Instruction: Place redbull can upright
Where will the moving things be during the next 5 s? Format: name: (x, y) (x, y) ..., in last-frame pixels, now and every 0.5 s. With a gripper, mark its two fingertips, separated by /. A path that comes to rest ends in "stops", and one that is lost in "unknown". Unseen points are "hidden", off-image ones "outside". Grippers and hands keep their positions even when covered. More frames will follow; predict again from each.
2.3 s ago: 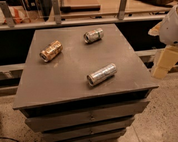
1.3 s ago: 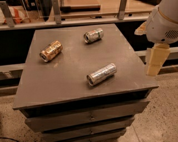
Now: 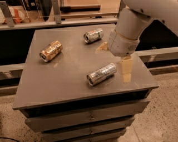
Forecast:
slim silver Red Bull can: (102, 75) (102, 75) (102, 75) (101, 74) (99, 72) (99, 67) (104, 57) (108, 47) (112, 37) (117, 37) (117, 38)
robot gripper: (127, 85)/(96, 52) (119, 87)/(91, 54) (112, 85)/(89, 55) (106, 82)/(89, 59) (101, 79)/(93, 67) (101, 75)/(94, 61) (103, 66)/(98, 50) (106, 57)/(104, 39) (108, 48)/(111, 28) (111, 45)/(117, 29) (111, 45)/(118, 31)

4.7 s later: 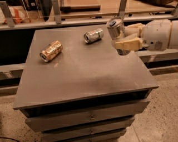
slim silver Red Bull can: (118, 36) (117, 38) (114, 42) (112, 47) (111, 50) (110, 50) (107, 47) (105, 49) (103, 51) (101, 54) (100, 55)
robot gripper: (112, 44)/(119, 29) (111, 45)/(118, 32) (108, 48)/(116, 36) (105, 53)/(115, 43) (105, 54)/(116, 47) (103, 52)/(115, 47) (99, 50)/(111, 43) (97, 51)/(110, 45) (96, 54)/(108, 48) (94, 56)/(106, 51) (92, 58)/(104, 52)

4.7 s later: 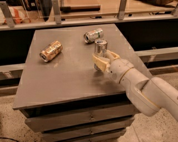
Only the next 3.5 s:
slim silver Red Bull can: (100, 55) (99, 56) (99, 57) (97, 58) (96, 59) (96, 59) (99, 56) (101, 54)
robot gripper: (93, 57)/(105, 52) (92, 59)/(104, 53) (91, 60)/(103, 54) (90, 61)/(102, 55) (89, 62)/(101, 55) (89, 62)/(100, 55) (84, 65)/(107, 53) (79, 69)/(113, 52)

